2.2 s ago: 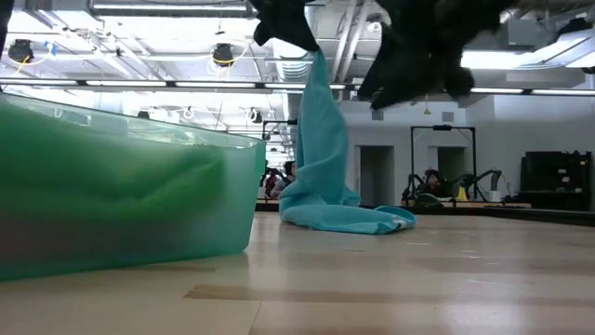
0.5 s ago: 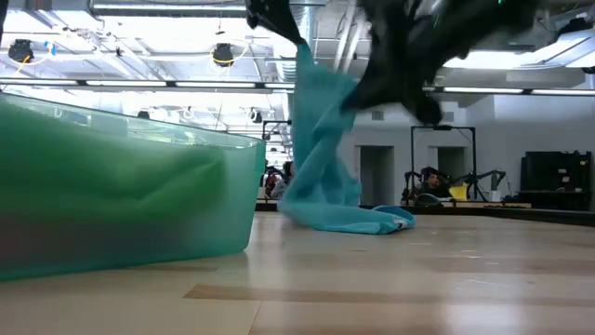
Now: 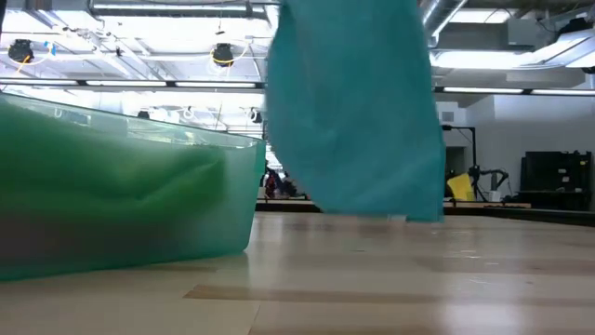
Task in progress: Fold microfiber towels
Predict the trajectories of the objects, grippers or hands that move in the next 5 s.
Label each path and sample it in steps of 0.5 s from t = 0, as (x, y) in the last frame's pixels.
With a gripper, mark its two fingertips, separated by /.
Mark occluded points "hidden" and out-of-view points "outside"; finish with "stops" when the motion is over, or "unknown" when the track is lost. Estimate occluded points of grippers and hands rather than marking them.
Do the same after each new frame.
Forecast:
turquoise microfiber towel: (354, 102) (358, 116) (356, 121) (365, 147) (380, 141) (380, 141) (380, 141) (380, 141) (380, 141) (363, 129) (317, 111)
robot's left gripper: outside (254, 25)/(255, 24) (263, 64)/(263, 64) (244, 66)/(244, 66) (290, 97)/(290, 97) (307, 129)/(308, 125) (326, 121)/(329, 119) (339, 138)/(341, 136) (340, 139)/(341, 139) (301, 106)/(301, 106) (252, 27)/(252, 27)
robot's right gripper: outside (415, 10)/(415, 10) (381, 31)/(381, 31) (382, 51)/(382, 51) (386, 43)/(386, 43) (388, 39)/(388, 39) (388, 38)/(388, 38) (388, 38)/(388, 38) (387, 38)/(387, 38) (379, 22)/(379, 23) outside

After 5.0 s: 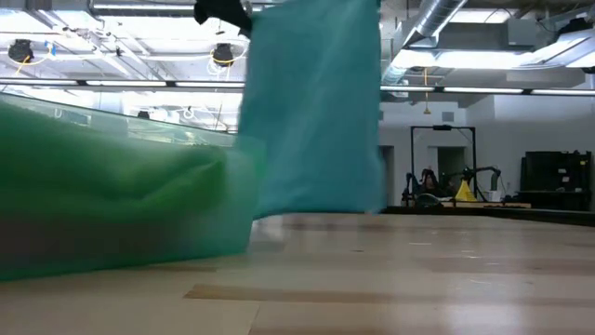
turquoise microfiber towel: (314, 110) (321, 119) (311, 145) (312, 159) (315, 171) (317, 180) (319, 188) (320, 196) (320, 201) (319, 204) (318, 207)
robot's left gripper: (251, 28)/(251, 28) (258, 43)/(258, 43) (264, 74)/(264, 74) (233, 124)/(233, 124) (225, 135)/(225, 135) (215, 147)/(215, 147) (238, 165)/(238, 165) (253, 171)/(253, 171) (253, 190)/(253, 190) (247, 189)/(247, 189) (262, 180)/(262, 180)
robot's right gripper: outside (353, 32)/(353, 32) (344, 75)/(344, 75) (354, 119)/(354, 119) (377, 141)/(377, 141) (390, 144)/(390, 144) (386, 158)/(386, 158) (385, 181)/(385, 181) (383, 182)/(383, 182) (387, 183)/(389, 182) (390, 185)/(393, 185)

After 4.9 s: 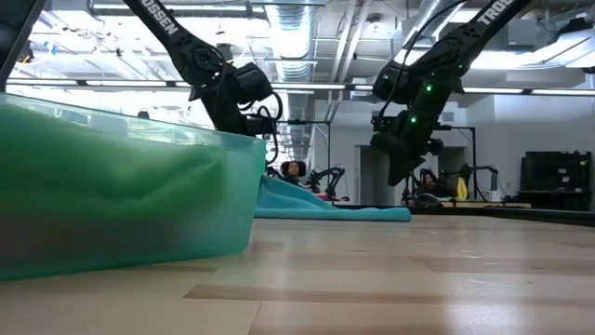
robot's left gripper: (259, 183)/(259, 183) (260, 182)/(260, 182) (259, 183)/(260, 183) (260, 182)/(260, 182) (260, 182)/(260, 182) (260, 182)/(260, 182) (260, 182)/(260, 182) (260, 182)/(260, 182) (259, 182)/(259, 182) (263, 181)/(263, 181) (257, 199)/(257, 199)
robot's right gripper: (390, 186)/(393, 185) (383, 182)/(385, 183) (374, 202)/(383, 205) (371, 204)/(382, 206) (373, 213)/(385, 215) (363, 208)/(373, 210) (364, 208)/(371, 209) (369, 210)/(371, 210) (375, 192)/(376, 192) (383, 199)/(384, 199) (383, 200)/(385, 200)

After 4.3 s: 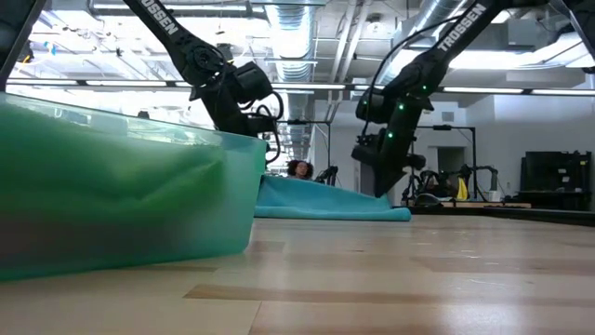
robot's left gripper: (261, 182)/(261, 182) (257, 200)/(257, 200) (265, 189)/(265, 189) (267, 190)/(267, 190) (260, 188)/(263, 189) (262, 186)/(268, 185) (268, 177)/(266, 176) (250, 201)/(250, 200) (233, 215)/(233, 216) stops
robot's right gripper: (377, 198)/(378, 198) (382, 199)/(384, 199) (385, 200)/(387, 199) (384, 199)/(386, 199) (386, 201)/(395, 199) (373, 169)/(381, 171) (377, 180)/(382, 182) (396, 220)/(399, 220) (395, 219)/(399, 219) (386, 181)/(386, 179) (398, 233)/(396, 228)

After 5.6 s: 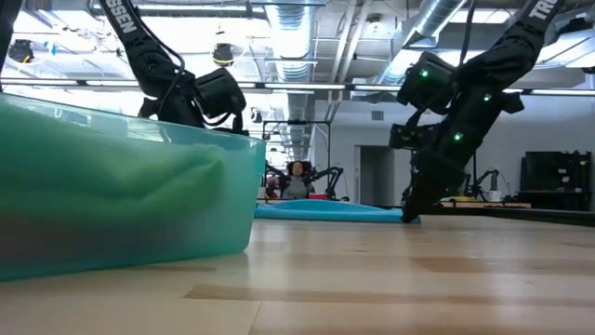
turquoise microfiber towel: (324, 212) (324, 203) (324, 194) (324, 206) (324, 208) stops
robot's left gripper: (233, 218)/(233, 218) (238, 174)/(238, 174) (247, 169)/(247, 169) (251, 194)/(251, 194) (252, 190)/(254, 191) (272, 170)/(277, 166) (277, 193)/(277, 193) (269, 206)/(269, 206) (273, 201)/(273, 201) (302, 155)/(302, 155) (294, 199)/(294, 199)
robot's right gripper: (410, 227)/(410, 226) (417, 187)/(417, 187) (409, 182)/(409, 182) (402, 199)/(402, 199) (399, 202)/(402, 202) (381, 189)/(388, 194) (381, 204)/(387, 205) (380, 198)/(387, 200) (382, 209)/(387, 210) (376, 210)/(382, 211) (366, 200)/(371, 201)

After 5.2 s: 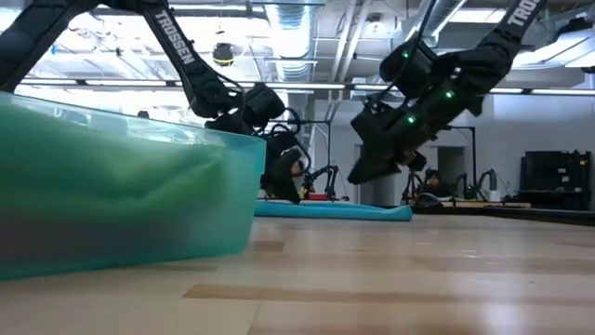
turquoise microfiber towel: (322, 211) (324, 211) (326, 211) (331, 212) (339, 214) (368, 218) (397, 221) (404, 221) stops
robot's left gripper: (299, 202)/(299, 202) (292, 206)/(292, 206) (279, 199)/(279, 199) (259, 217)/(259, 217) (255, 232)/(255, 232) (238, 192)/(238, 192) (314, 121)/(314, 121) (388, 157)/(388, 157) (378, 222)/(378, 222) (374, 231)/(374, 231) (370, 219)/(370, 219)
robot's right gripper: (350, 183)/(356, 185) (375, 207)/(379, 207) (396, 224)/(401, 224) (394, 224)/(398, 225) (419, 238)/(423, 239) (502, 233)/(505, 237) (538, 191)/(549, 197) (520, 201)/(552, 212) (506, 215)/(538, 224) (499, 233)/(526, 237) (497, 223)/(501, 224)

